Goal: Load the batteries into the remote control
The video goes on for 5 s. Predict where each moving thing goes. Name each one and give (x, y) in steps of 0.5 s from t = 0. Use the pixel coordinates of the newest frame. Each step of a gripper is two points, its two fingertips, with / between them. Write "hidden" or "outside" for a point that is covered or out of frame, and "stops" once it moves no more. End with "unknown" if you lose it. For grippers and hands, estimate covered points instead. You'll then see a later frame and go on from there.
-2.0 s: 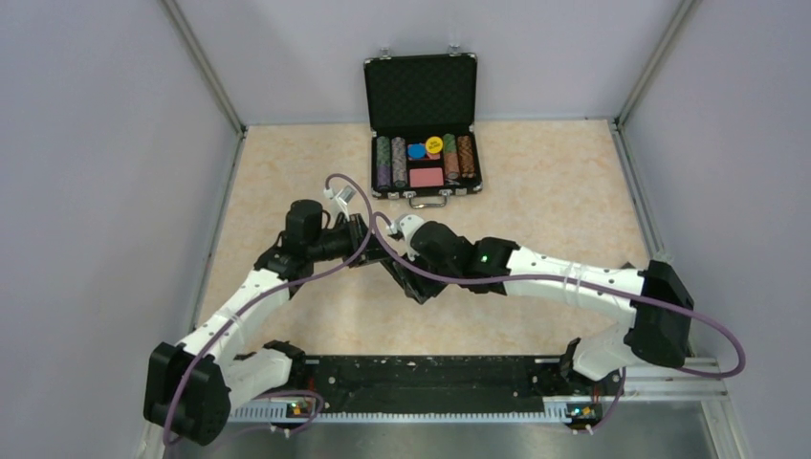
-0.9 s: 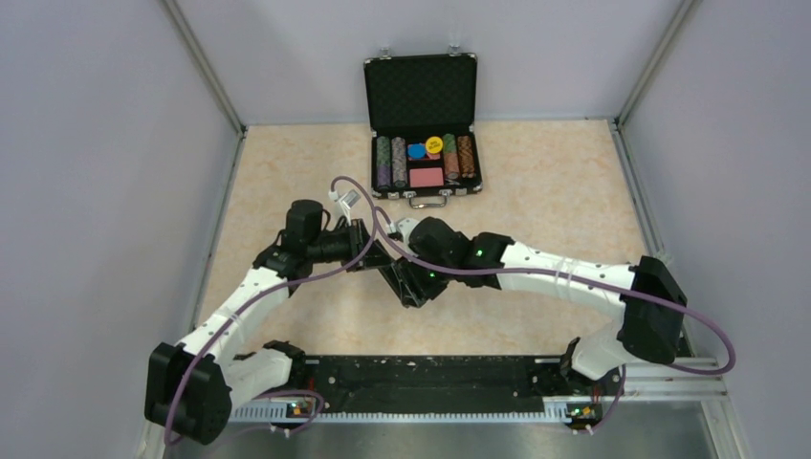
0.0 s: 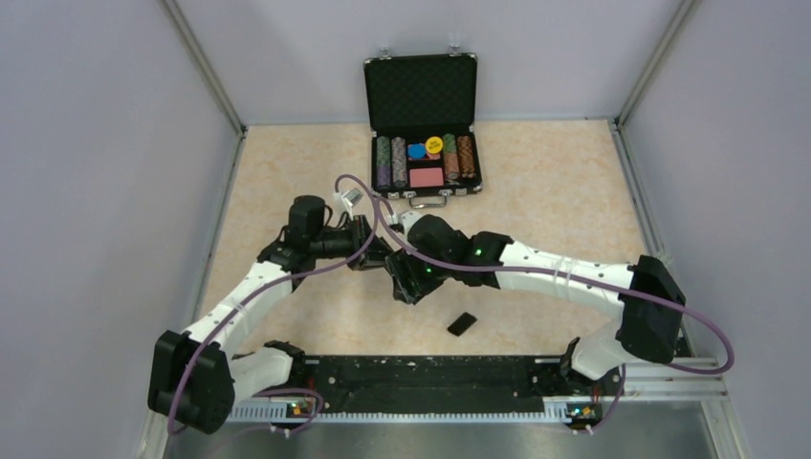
black remote control: (395, 274) (397, 270) (396, 275) (395, 277) (395, 279) (398, 281) (410, 283) (425, 280) (430, 285) stops
small black battery cover: (461, 323) (514, 338) (514, 339) (514, 339) (512, 340) (509, 339) (494, 319) (451, 286) (445, 294) stops
robot's left gripper: (399, 261)/(401, 259) (395, 256)/(397, 254) (390, 260)/(393, 258) (390, 265)/(393, 263) (390, 264)/(394, 262) (391, 266)/(394, 263) (405, 270)/(407, 268) (424, 263)/(426, 261) (430, 275)/(432, 274) (432, 270)/(435, 269) (433, 269)/(436, 268)
robot's right gripper: (396, 295)/(416, 281) (406, 285)/(429, 275) (497, 297)/(521, 305) (509, 319)/(534, 332) (499, 327)/(524, 340) (506, 337)/(519, 344) (490, 312)/(502, 315) (443, 291)/(452, 285) (448, 301)/(458, 294) (442, 299)/(453, 293) (441, 299)/(452, 293)

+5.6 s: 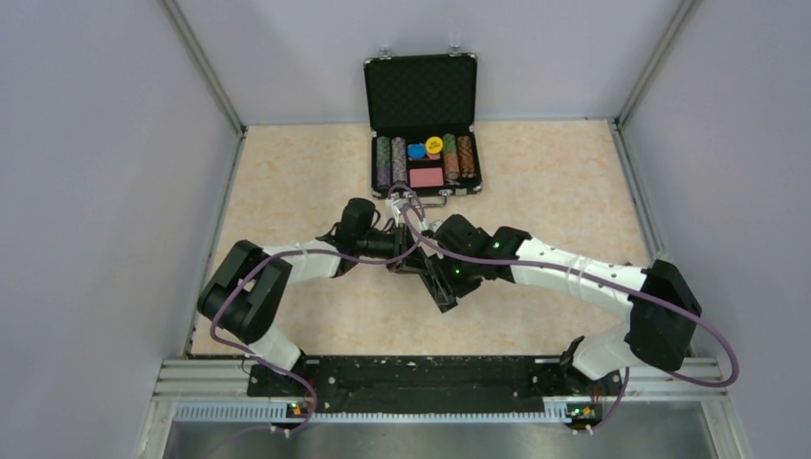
black remote control: (435, 287) (435, 287) (435, 288) (435, 288) (436, 286) (438, 282) (445, 265) (450, 239) (447, 237) (451, 230) (452, 225)
small black battery cover: (442, 295) (442, 297) (442, 298) (443, 299) (445, 298) (447, 295) (454, 278) (462, 253) (460, 251) (466, 242) hidden
robot's left gripper: (433, 271)/(436, 270) (434, 272)/(436, 270) (435, 274)/(437, 272) (435, 275)/(437, 272) (437, 272)/(439, 269) (436, 270)/(438, 267) (442, 251)/(444, 248) (448, 225)/(449, 221) (445, 224)/(446, 220) (445, 216)/(446, 212) (443, 211)/(443, 205)
robot's right gripper: (440, 300)/(450, 294) (439, 302)/(449, 296) (440, 304)/(450, 298) (439, 305)/(450, 298) (432, 301)/(453, 289) (425, 290)/(458, 275) (452, 253)/(485, 260) (456, 244)/(483, 259) (454, 239)/(476, 254) (454, 232)/(470, 245) (452, 223)/(458, 229)

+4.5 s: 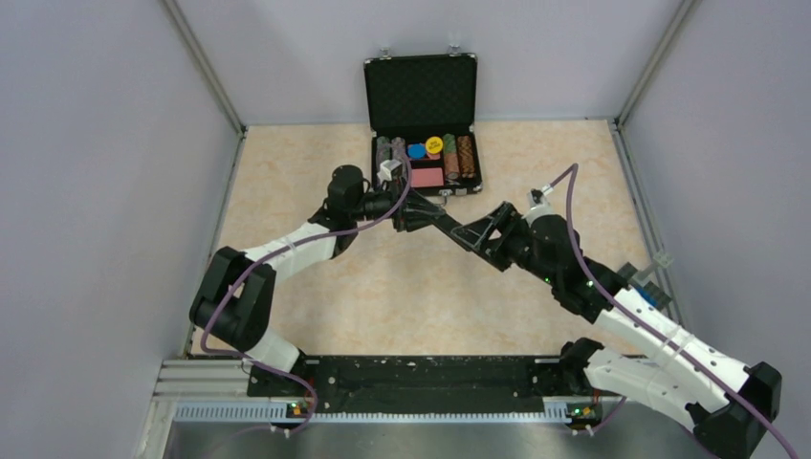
black remote control: (451, 229) (452, 225) (448, 220) (442, 213) (440, 216) (433, 225) (427, 234) (420, 244) (419, 242) (419, 235) (418, 219)
small black battery cover: (466, 241) hidden hidden hidden hidden hidden hidden (430, 262) (430, 259) (430, 253) (426, 236)
robot's left gripper: (445, 216)/(445, 211) (443, 211)/(443, 206) (439, 207)/(439, 202) (434, 200)/(434, 195) (434, 203)/(434, 198) (427, 212)/(428, 208) (422, 219)/(423, 215) (418, 224)/(419, 224) (417, 225)/(417, 226) (420, 214)/(422, 214) (407, 205)/(418, 193)
robot's right gripper: (454, 231)/(469, 244) (452, 223)/(457, 229) (447, 220)/(449, 224) (439, 213)/(441, 217) (432, 214)/(434, 218) (428, 219)/(438, 235) (436, 223)/(447, 240) (422, 243)/(439, 237) (418, 259)/(425, 247) (420, 247)/(422, 244) (415, 235)/(418, 234)

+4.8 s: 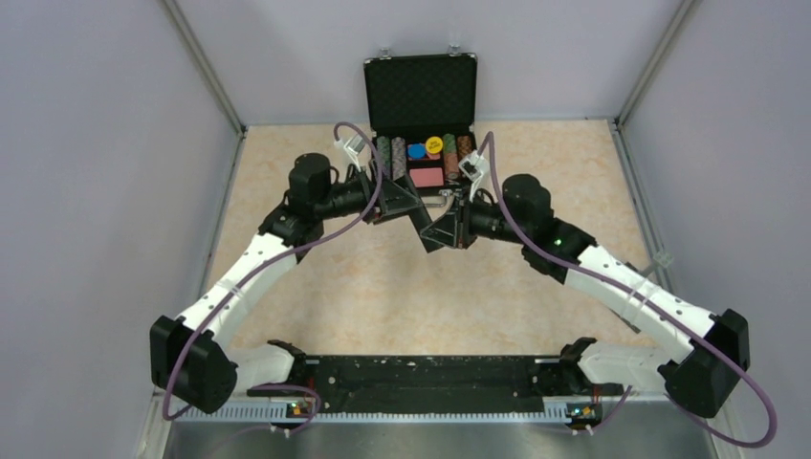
black remote control: (421, 219) (414, 219) (412, 219) (409, 223) (408, 229) (408, 228) (408, 227) (421, 211) (489, 231) (510, 248) (520, 257)
robot's left gripper: (412, 209)/(421, 201) (411, 204)/(423, 192) (413, 208)/(423, 201) (413, 209)/(423, 205) (418, 204)/(423, 206) (421, 196)/(420, 203) (421, 197)/(421, 204) (395, 189)/(415, 190) (345, 198)/(378, 195) (345, 220)/(378, 218) (341, 227)/(375, 225)
robot's right gripper: (421, 232)/(424, 230) (411, 232)/(414, 230) (407, 229)/(413, 226) (393, 235)/(420, 221) (402, 241)/(420, 221) (395, 245)/(401, 229) (397, 243)/(397, 236) (413, 235)/(419, 233) (478, 249)/(490, 255) (510, 272)/(524, 278) (507, 265)/(528, 275)

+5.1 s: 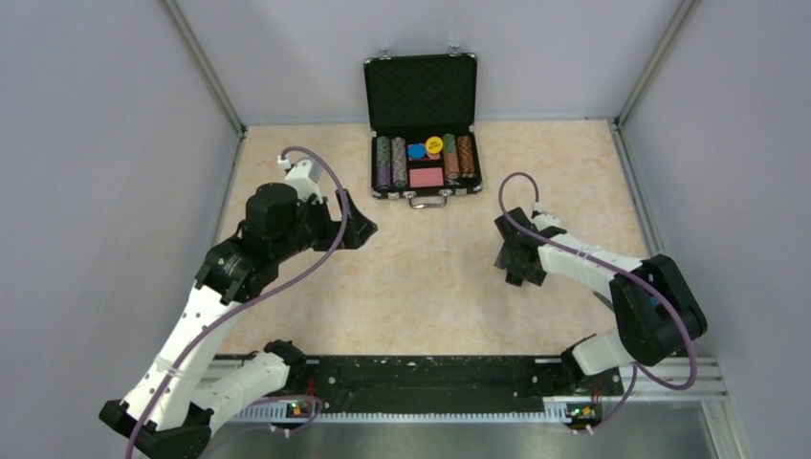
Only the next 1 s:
robot's left gripper: (341, 227)/(375, 226) (312, 234)/(347, 228) (273, 250)/(313, 240)
robot's right gripper: (507, 267)/(530, 277) (534, 217)/(572, 237) (614, 220)/(651, 249)

